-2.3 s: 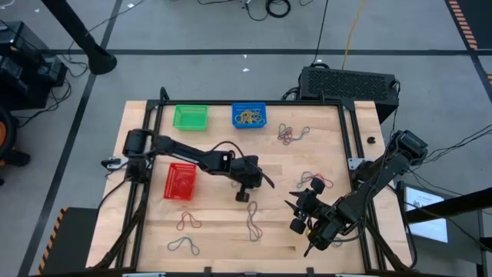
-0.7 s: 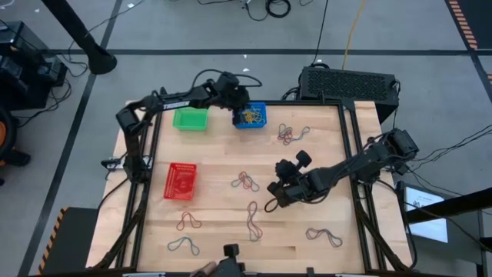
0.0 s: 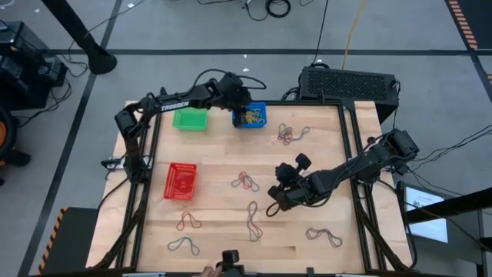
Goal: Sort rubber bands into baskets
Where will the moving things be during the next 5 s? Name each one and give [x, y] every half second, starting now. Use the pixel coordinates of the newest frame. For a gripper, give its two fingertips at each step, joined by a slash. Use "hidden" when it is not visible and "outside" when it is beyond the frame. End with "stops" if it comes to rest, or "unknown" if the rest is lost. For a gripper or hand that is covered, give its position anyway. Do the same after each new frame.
gray rubber band: [245, 183] [245, 183] [245, 183] [245, 183] [245, 183] [245, 183] [245, 183] [243, 182] [234, 177] hidden [191, 169]
robot's left gripper: [248, 105]/[249, 110] [232, 127]/[232, 133] [222, 170]/[221, 176] [237, 177]/[238, 183] [239, 175]/[240, 181] [236, 177]/[237, 182] [236, 179]/[237, 183] [235, 176]/[235, 176] [238, 170]/[238, 170] [201, 162]/[201, 162] [176, 163]/[176, 163]
robot's right gripper: [276, 168]/[277, 168] [276, 171]/[276, 171] [276, 173]/[276, 173] [269, 174]/[269, 174] [268, 177]/[268, 177] stops

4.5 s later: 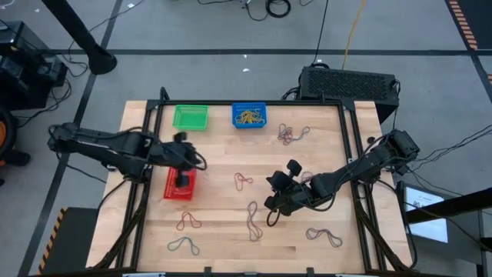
gray rubber band: hidden [191, 169] [187, 172] [183, 181] hidden hidden [182, 185] stops
gray rubber band: [309, 180] [309, 180] [309, 180] [309, 180] [309, 180] [309, 180] [309, 180] hidden [313, 180] [313, 180] [291, 182]
robot's left gripper: [201, 162]/[201, 162] [176, 163]/[176, 163] [163, 166]/[163, 166] [179, 172]/[180, 173] [182, 175]/[182, 179] [214, 186]/[212, 191] [229, 176]/[228, 181] stops
robot's right gripper: [267, 178]/[267, 178] [267, 178]/[267, 178] [267, 178]/[267, 178] [267, 178]/[267, 178] [267, 178]/[267, 178] [281, 197]/[281, 197] [306, 180]/[306, 180] [312, 175]/[316, 173] [316, 174]/[320, 172] [310, 176]/[314, 173] [306, 168]/[307, 168]

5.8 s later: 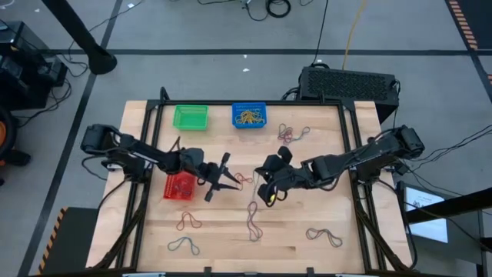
gray rubber band: [256, 185] [250, 186] [245, 191] [245, 194] [246, 196] [248, 197] [248, 197] [249, 197] [250, 198] [242, 193] [228, 183]
robot's left gripper: [241, 185]/[239, 190] [247, 187]/[244, 195] [252, 193]/[245, 205] [248, 189]/[243, 199] [251, 191]/[245, 202] [253, 190]/[248, 200] [256, 191]/[250, 202] [255, 198]/[248, 208] [252, 203]/[252, 204] [247, 201]/[247, 201] [212, 172]/[212, 172]
robot's right gripper: [256, 169]/[256, 169] [250, 180]/[250, 180] [248, 185]/[248, 185] [249, 190]/[249, 190] [248, 190]/[248, 190] [247, 191]/[247, 191] [247, 191]/[247, 191] [247, 191]/[247, 191] [247, 191]/[247, 191] [247, 193]/[249, 189] [249, 198]/[251, 190]

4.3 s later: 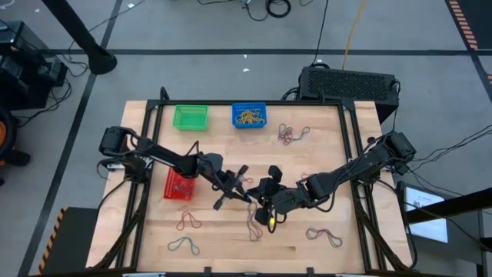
gray rubber band: [251, 199] [228, 183] hidden [188, 174] [186, 179] [184, 183] stops
robot's left gripper: [251, 203]/[251, 203] [231, 186]/[231, 186] [193, 166]/[193, 166] [188, 171]/[188, 171] [187, 175]/[188, 177] [192, 173]/[192, 182] [204, 157]/[204, 166] [252, 137]/[251, 146] [289, 136]/[289, 144] [297, 140]/[297, 148] [299, 139]/[299, 147]
robot's right gripper: [247, 192]/[248, 190] [248, 197]/[251, 189] [251, 198]/[254, 189] [255, 200]/[258, 192] [257, 201]/[259, 192] [257, 201]/[259, 192] [261, 199]/[264, 190] [287, 192]/[292, 185] [310, 194]/[316, 188] [313, 195]/[319, 189] [310, 192]/[316, 186]

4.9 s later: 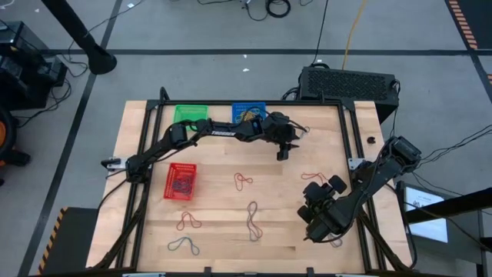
gray rubber band: [298, 135] [298, 135] [298, 135] [298, 135] [297, 135] [295, 134] [281, 128] [263, 121] hidden hidden hidden
robot's left gripper: [299, 139]/[299, 146] [299, 137]/[300, 145] [298, 137]/[299, 144] [295, 135]/[297, 142] [296, 141]/[296, 142] [297, 134]/[297, 134] [285, 125]/[285, 125] [246, 110]/[246, 110] [236, 104]/[236, 104] [232, 98]/[232, 98] [218, 102]/[218, 102]
robot's right gripper: [310, 192]/[316, 187] [310, 192]/[316, 186] [309, 192]/[315, 186] [309, 192]/[315, 186] [307, 191]/[313, 185] [306, 192]/[312, 186] [307, 195]/[312, 188] [304, 194]/[310, 188] [294, 188]/[299, 182] [276, 186]/[281, 179] [270, 176]/[276, 169]

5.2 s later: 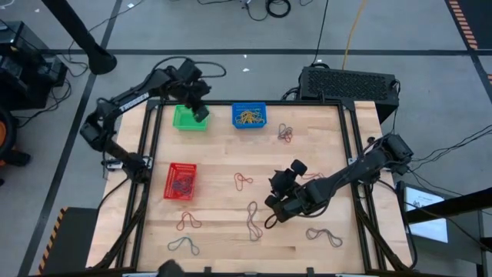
robot's left gripper: [206, 112]/[206, 112] [185, 149]/[185, 149] [181, 177]/[181, 177] [184, 181]/[184, 181] [183, 179]/[184, 182] [205, 195]/[204, 199] [236, 233]/[233, 237] [255, 241]/[251, 244] [254, 238]/[250, 241] [249, 241]/[249, 241] [234, 236]/[234, 236]
robot's right gripper: [270, 177]/[275, 170] [267, 179]/[271, 172] [259, 179]/[263, 171] [258, 179]/[262, 171] [258, 181]/[262, 173] [256, 190]/[259, 182] [260, 202]/[264, 195] [262, 207]/[266, 199] [266, 206]/[270, 198] stops

